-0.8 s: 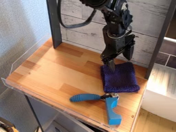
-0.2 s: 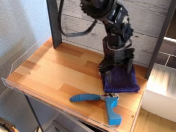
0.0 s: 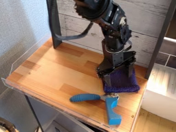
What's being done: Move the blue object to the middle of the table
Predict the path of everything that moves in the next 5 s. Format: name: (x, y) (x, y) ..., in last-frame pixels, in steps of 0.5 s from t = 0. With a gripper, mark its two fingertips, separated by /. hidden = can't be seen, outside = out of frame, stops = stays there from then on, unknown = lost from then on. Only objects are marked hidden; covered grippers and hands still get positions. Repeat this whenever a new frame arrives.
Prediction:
blue arch block: (113, 111) (113, 111) (113, 111) (113, 111) (113, 111) (113, 110) (112, 106) (101, 91) (80, 69) (65, 59) (63, 62)
black robot gripper: (109, 87)/(130, 77) (110, 99)/(134, 96) (106, 110)/(130, 110) (99, 113)/(122, 112) (101, 115)/(123, 114) (106, 114)/(118, 112) (106, 110)/(116, 108) (94, 95)/(105, 91) (75, 74)/(83, 69) (61, 65)/(67, 58) (60, 70)/(66, 61)

